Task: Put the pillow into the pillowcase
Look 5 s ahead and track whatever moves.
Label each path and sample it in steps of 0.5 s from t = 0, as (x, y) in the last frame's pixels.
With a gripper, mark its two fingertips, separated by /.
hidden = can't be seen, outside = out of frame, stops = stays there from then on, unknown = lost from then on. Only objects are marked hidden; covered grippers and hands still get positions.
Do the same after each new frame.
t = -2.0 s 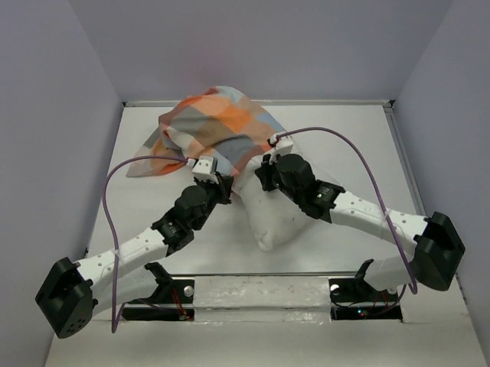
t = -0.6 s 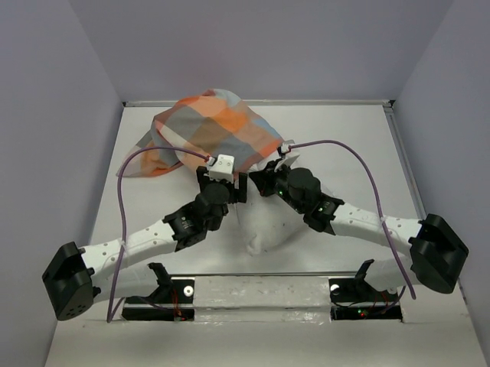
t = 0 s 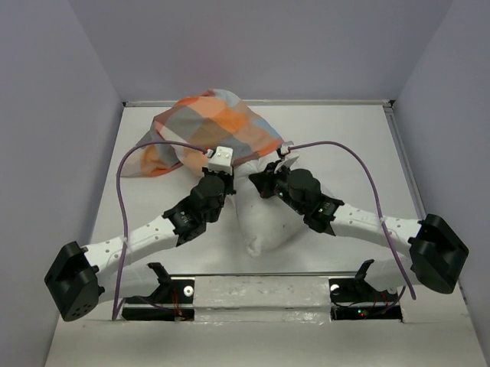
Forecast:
white pillow: (247, 171) (240, 173) (232, 189) (224, 204) (239, 194) (243, 187) (243, 187) (240, 188) (238, 185) (246, 179) (249, 179)
orange plaid pillowcase: (205, 136) (193, 145) (179, 164) (165, 183) (184, 166) (194, 159) (194, 159) (193, 158) (196, 155) (206, 157) (204, 166)
robot's left gripper: (230, 166)/(230, 166) (240, 180)/(240, 180) (224, 164)/(224, 164) (246, 127)/(261, 128) (234, 133)/(262, 137) (225, 175)/(249, 184) (239, 163)/(257, 172) (248, 145)/(248, 145) (263, 149)/(263, 149) (272, 176)/(272, 176) (288, 183)/(290, 184)
robot's right gripper: (250, 175)/(250, 175) (239, 157)/(239, 157) (216, 189)/(216, 189) (246, 177)/(246, 177) (281, 153)/(296, 157) (293, 165)/(294, 165) (286, 185)/(299, 181) (279, 187)/(297, 181) (256, 185)/(256, 185) (276, 152)/(276, 152) (281, 158)/(281, 158)

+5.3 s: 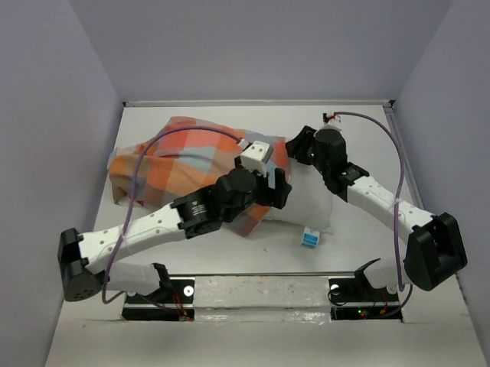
white pillow: (247, 177) (247, 177) (247, 177) (247, 179) (232, 193) (230, 196) (216, 206) (213, 209) (214, 209) (232, 202) (250, 196)
orange plaid pillowcase: (201, 171) (201, 171) (201, 171) (202, 171) (193, 203) (191, 205) (185, 215) (182, 219) (181, 219) (194, 215) (207, 212)
robot's left gripper: (266, 178)/(290, 187) (251, 237)/(271, 251) (236, 227)/(255, 234) (254, 219)/(254, 219) (301, 209)/(301, 209) (310, 198)/(310, 198) (278, 161)/(304, 176) (244, 161)/(266, 168) (261, 160)/(261, 160) (275, 154)/(275, 154) (280, 155)/(280, 155)
robot's right gripper: (286, 143)/(297, 146) (299, 166)/(315, 166) (300, 190)/(319, 190) (303, 203)/(322, 208) (288, 182)/(288, 182) (293, 188)/(293, 188) (289, 207)/(289, 207) (289, 209)/(289, 209) (282, 208)/(298, 207) (307, 153)/(328, 159) (326, 135)/(349, 142)

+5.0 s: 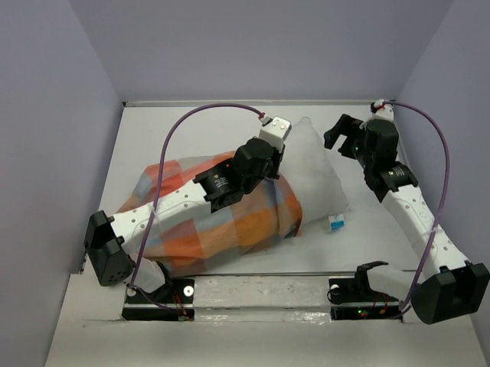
white pillow: (250, 196) (249, 197) (248, 199) (252, 199) (256, 199) (260, 199) (270, 197) (261, 191) (250, 166) stops
orange plaid pillowcase: (207, 212) (207, 208) (208, 203) (211, 205) (215, 207) (219, 209) (233, 197) (226, 178) (221, 147) stops
robot's left gripper: (280, 155)/(280, 155) (286, 153)/(286, 153) (312, 143)/(312, 143) (334, 154)/(334, 154) (328, 115)/(350, 125) (270, 122)/(313, 139) (237, 195)/(264, 202) (238, 152)/(238, 152) (246, 162)/(267, 166) (241, 219)/(259, 225) (248, 205)/(262, 211)
robot's right gripper: (326, 133)/(349, 140) (303, 152)/(308, 154) (289, 160)/(289, 160) (282, 159)/(282, 159) (289, 169)/(289, 169) (320, 146)/(320, 146) (343, 165)/(343, 165) (327, 174)/(327, 174) (312, 155)/(317, 160) (313, 166)/(326, 170) (296, 198)/(311, 198)

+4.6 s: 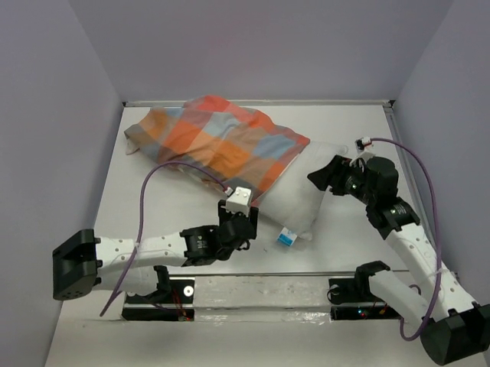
white pillow: (250, 166) (250, 166) (250, 167) (248, 159) (251, 149) (244, 146) (202, 199) (213, 196) (227, 179) (241, 169) (241, 169)
orange plaid pillowcase: (220, 147) (220, 147) (220, 147) (219, 139) (219, 135) (208, 139) (150, 188) (178, 180) (189, 171) (199, 158) (199, 158)
robot's left gripper: (238, 213)/(256, 217) (249, 204)/(260, 208) (256, 197)/(256, 197) (257, 188)/(257, 188) (287, 152)/(287, 152) (267, 175)/(267, 175) (238, 145)/(238, 145) (293, 135)/(317, 145) (251, 114)/(285, 123) (249, 178)/(276, 189) (252, 146)/(276, 155)
robot's right gripper: (308, 175)/(320, 177) (297, 199)/(314, 200) (293, 213)/(310, 215) (287, 209)/(287, 209) (279, 177)/(279, 177) (279, 162)/(279, 162) (225, 216)/(225, 216) (245, 223)/(245, 223) (297, 166)/(297, 166) (315, 142)/(331, 150) (313, 165)/(328, 170)

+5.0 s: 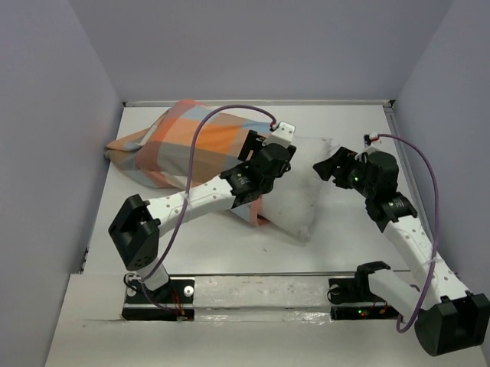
white pillow: (241, 169) (241, 169) (230, 162) (230, 149) (234, 143) (241, 142) (246, 144) (249, 146) (229, 167) (216, 182) (214, 185)
orange plaid pillowcase: (199, 158) (199, 158) (199, 148) (209, 131) (215, 126) (221, 128) (226, 133) (230, 139) (205, 165) (192, 178) (192, 178)
robot's left gripper: (252, 145)/(276, 155) (272, 135)/(272, 135) (287, 136)/(287, 136) (301, 150)/(301, 150) (315, 163)/(331, 170) (230, 196)/(252, 200) (235, 198)/(253, 202) (282, 203)/(282, 203) (289, 227)/(289, 227) (272, 220)/(272, 220) (243, 231)/(243, 231)
robot's right gripper: (313, 165)/(328, 170) (306, 172)/(323, 177) (278, 178)/(278, 178) (267, 163)/(267, 163) (269, 160)/(269, 160) (295, 155)/(295, 155) (294, 157)/(294, 157) (304, 148)/(304, 148) (285, 152)/(285, 152) (279, 173)/(291, 179) (305, 168)/(321, 170)

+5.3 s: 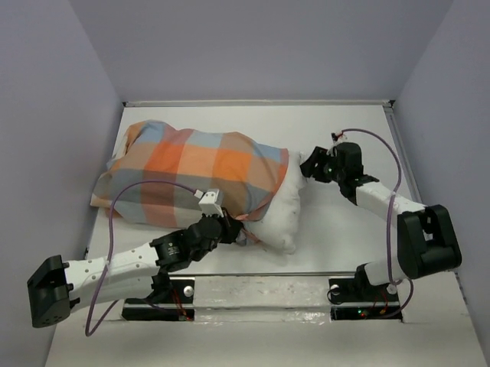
white pillow: (214, 185) (248, 163) (282, 163) (274, 175) (269, 182) (269, 182) (265, 171) (246, 161) (234, 144) (244, 96) (245, 88)
orange plaid pillowcase: (192, 178) (246, 144) (295, 140) (284, 150) (278, 157) (278, 157) (272, 149) (252, 174) (238, 195) (243, 127) (243, 109)
robot's left gripper: (241, 222)/(241, 222) (228, 185)/(228, 185) (211, 166)/(211, 166) (197, 189)/(197, 189) (194, 188)/(194, 188) (199, 187)/(199, 187) (201, 188)/(201, 188) (127, 77)/(127, 77) (141, 66)/(141, 66) (156, 59)/(156, 59) (146, 67)/(146, 67)
robot's right gripper: (297, 168)/(307, 171) (273, 200)/(273, 200) (263, 224)/(277, 216) (296, 236)/(297, 236) (302, 238)/(316, 240) (296, 238)/(308, 240) (296, 230)/(296, 230) (372, 92)/(372, 92) (345, 79)/(345, 79) (325, 69)/(325, 69) (328, 77)/(328, 77)

